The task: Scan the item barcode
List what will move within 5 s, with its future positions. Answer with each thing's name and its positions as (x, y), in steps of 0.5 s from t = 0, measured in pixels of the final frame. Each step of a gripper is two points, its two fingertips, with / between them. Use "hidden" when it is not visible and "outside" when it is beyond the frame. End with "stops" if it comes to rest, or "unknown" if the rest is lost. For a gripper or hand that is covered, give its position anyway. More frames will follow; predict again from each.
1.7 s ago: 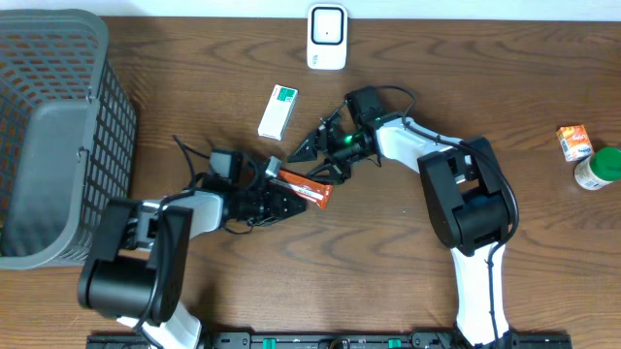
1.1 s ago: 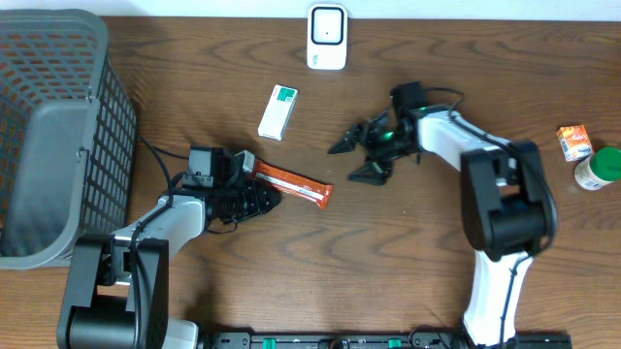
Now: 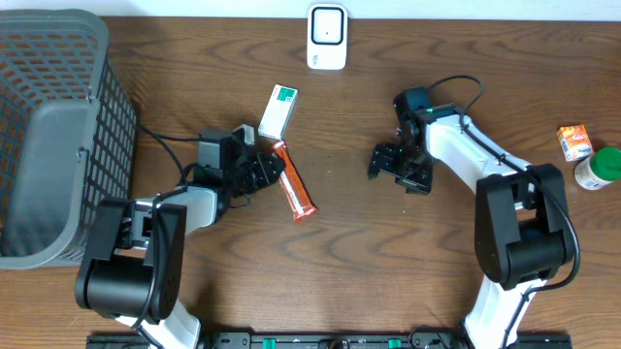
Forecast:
orange snack bar: (293, 180) (301, 187) (308, 191) (312, 193) (312, 193) (308, 192) stops
robot's left gripper: (275, 169)/(285, 165) (287, 170)/(297, 165) (308, 174)/(323, 169) (284, 156)/(300, 147) (273, 170)/(289, 159) (265, 198)/(286, 188) (264, 198)/(285, 188) (255, 197)/(276, 186) (217, 190)/(239, 177) stops
robot's right gripper: (370, 176)/(404, 190) (360, 172)/(392, 184) (358, 171)/(390, 183) (355, 187)/(396, 199) (345, 185)/(387, 196) (326, 172)/(364, 183) (311, 173)/(351, 185) (301, 166)/(339, 178) (300, 170)/(337, 181) (298, 170)/(329, 178) (299, 172)/(319, 176)

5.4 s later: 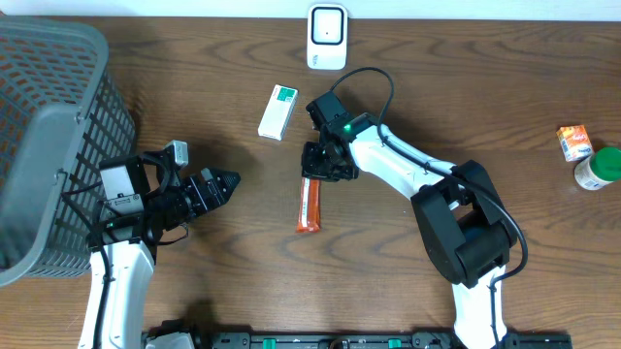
orange snack bar: (310, 193) (335, 205) (349, 190) (356, 164) (359, 146) (361, 81) (347, 82) stops
robot's right gripper: (309, 176)/(313, 176) (336, 186)/(340, 186) (344, 168)/(349, 168) (353, 139)/(358, 139) (358, 123)/(363, 123) (359, 44)/(366, 43) (346, 29)/(361, 25) (336, 83)/(381, 75) (341, 62)/(384, 74) (336, 83)/(371, 102) (337, 89)/(371, 108)

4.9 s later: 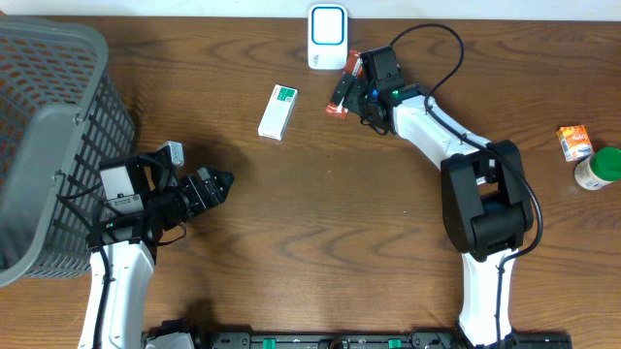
orange snack bar: (346, 84) (347, 84) (349, 85) hidden (346, 87) (323, 108) (307, 72) (300, 59) (315, 53) (330, 51) (325, 51)
robot's right gripper: (337, 90)/(371, 110) (327, 89)/(364, 104) (326, 97)/(359, 105) (340, 90)/(357, 95) (343, 95)/(353, 98) (314, 114)/(324, 116) (301, 77)/(309, 81) (294, 53)/(295, 57) (316, 56)/(315, 63) (331, 50)/(330, 58) (320, 51)/(319, 60)

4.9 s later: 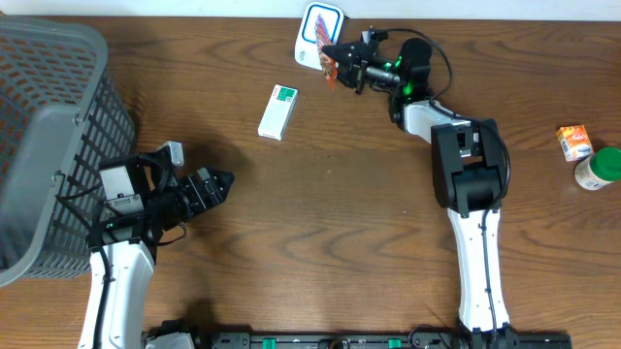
orange snack bar: (326, 51) (321, 51) (321, 40) (317, 32) (325, 19) (451, 70) (571, 126) (560, 159) (557, 169) stops
robot's right gripper: (323, 51)/(322, 60) (318, 50)/(316, 60) (321, 41)/(318, 48) (318, 39)/(316, 43) (324, 20)/(326, 28) (454, 77)/(466, 84) (577, 124)/(588, 133) (554, 151)/(576, 171) (503, 85)/(546, 114) (326, 96)/(368, 110) (358, 104)/(401, 120)

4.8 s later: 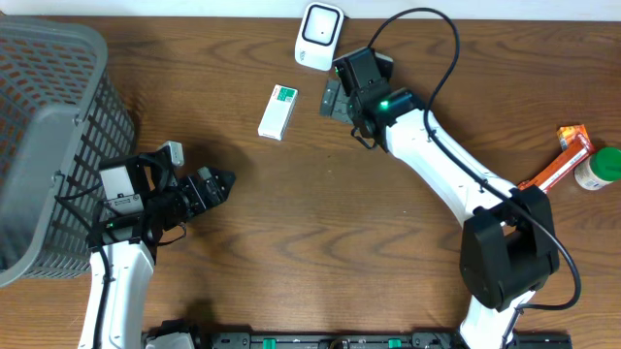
white and green box: (278, 112) (278, 112) (278, 112) (278, 112) (278, 112) (279, 113) (279, 115) (278, 113) (282, 116) (301, 152) (333, 193)
robot's left gripper: (202, 191)/(232, 175) (201, 182)/(234, 169) (221, 117)/(262, 112) (242, 98)/(283, 107) (262, 102)/(300, 114) (272, 99)/(306, 110) (274, 100)/(294, 108) (266, 114)/(285, 121) (276, 103)/(297, 102) (306, 132)/(325, 137) (333, 181)/(352, 193)
robot's right gripper: (333, 95)/(376, 109) (387, 102)/(429, 121) (401, 115)/(443, 133) (404, 115)/(447, 132) (411, 117)/(453, 135) (409, 117)/(450, 135) (408, 118)/(448, 135) (403, 119)/(445, 137) (393, 142)/(432, 162) (402, 161)/(427, 187) (409, 171)/(434, 196)

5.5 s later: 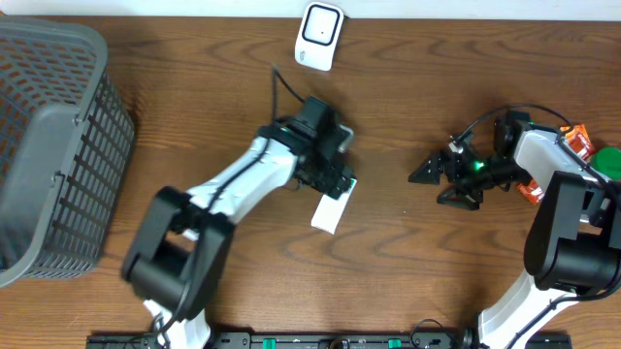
white and green box: (334, 202) (334, 202) (334, 202) (334, 202) (334, 202) (342, 204) (350, 207) (337, 209) (329, 210) stops
robot's left gripper: (317, 172)/(348, 188) (237, 136)/(277, 138) (232, 163)/(270, 155) (255, 232)/(290, 220) (291, 242)/(293, 242) (339, 228)/(341, 228) (336, 237)/(337, 236) (317, 223)/(318, 223) (335, 262)/(337, 262) (334, 263)/(335, 264) (310, 236)/(311, 236)
robot's right gripper: (411, 178)/(437, 199) (382, 184)/(420, 199) (347, 151)/(379, 146) (357, 159)/(390, 157) (362, 160)/(394, 160) (371, 157)/(405, 159) (377, 157)/(412, 160) stops

